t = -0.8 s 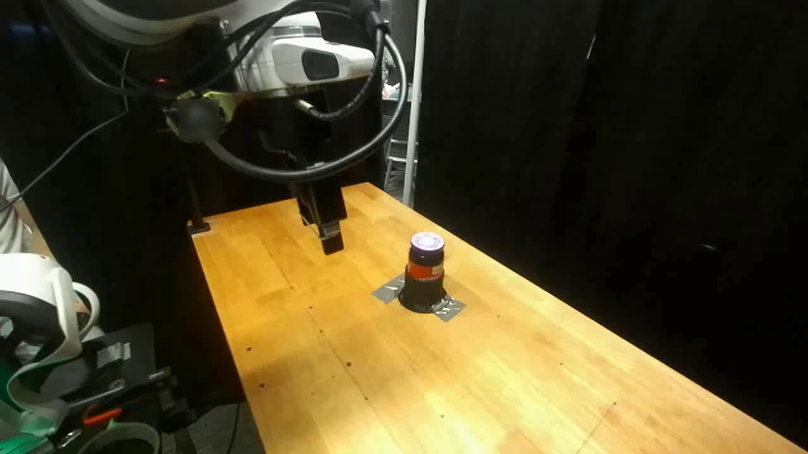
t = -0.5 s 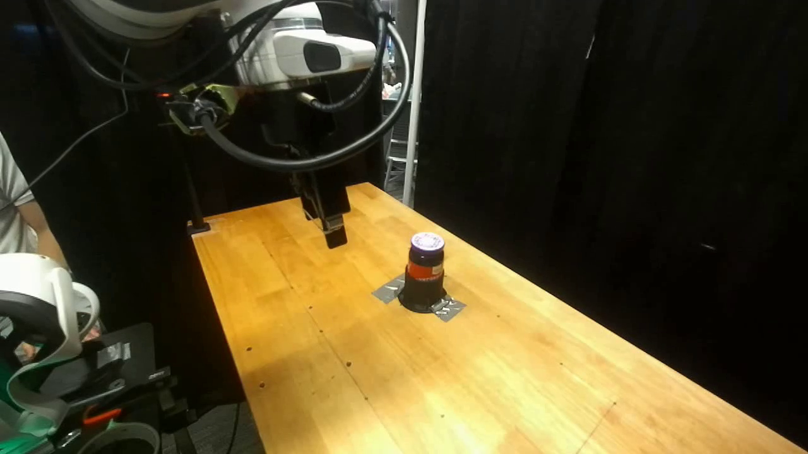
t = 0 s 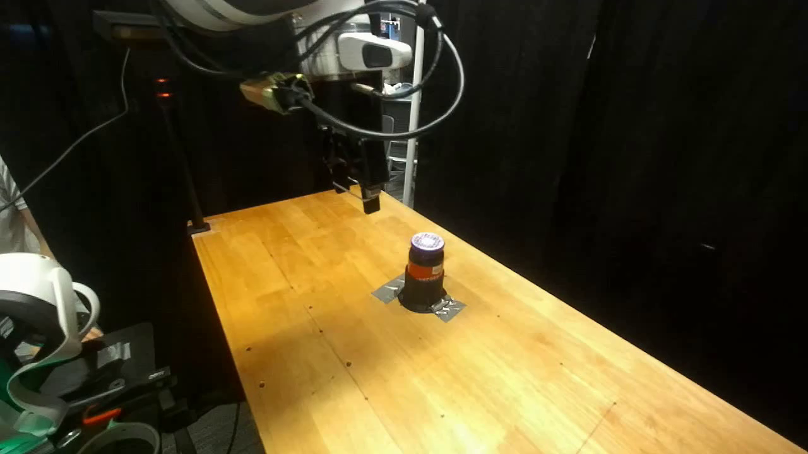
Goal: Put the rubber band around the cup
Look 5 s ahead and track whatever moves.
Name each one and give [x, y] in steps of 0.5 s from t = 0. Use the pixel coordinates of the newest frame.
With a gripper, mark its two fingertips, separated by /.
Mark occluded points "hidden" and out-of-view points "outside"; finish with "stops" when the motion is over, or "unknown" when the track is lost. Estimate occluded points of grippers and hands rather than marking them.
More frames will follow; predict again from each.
thin rubber band: [361, 193] [420, 209] [446, 224] [450, 236] [444, 241] [438, 245] [429, 248] [419, 254] [417, 260] stops
gripper: [373, 211]/[345, 192] [439, 223]/[411, 206] [466, 244]/[440, 226] [458, 253]/[435, 232] [455, 259]/[432, 238] [450, 267]/[428, 246] [439, 263]/[415, 241] [422, 274]/[398, 250] [415, 276]/[394, 256] [392, 275]/[384, 268] [385, 268]/[383, 267]

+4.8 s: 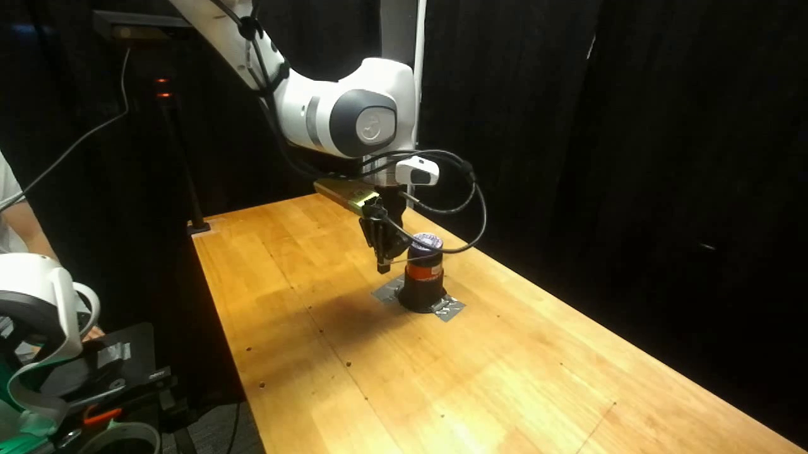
gripper: [384, 271]/[382, 270] [388, 266]/[385, 264] [393, 264]/[390, 262] [402, 259]/[399, 256] [410, 253]/[407, 250] [407, 251]/[404, 249] [411, 249]/[409, 246] [405, 248]/[403, 245] [402, 250]/[400, 247] [397, 248]/[395, 244] [393, 245]/[389, 237]

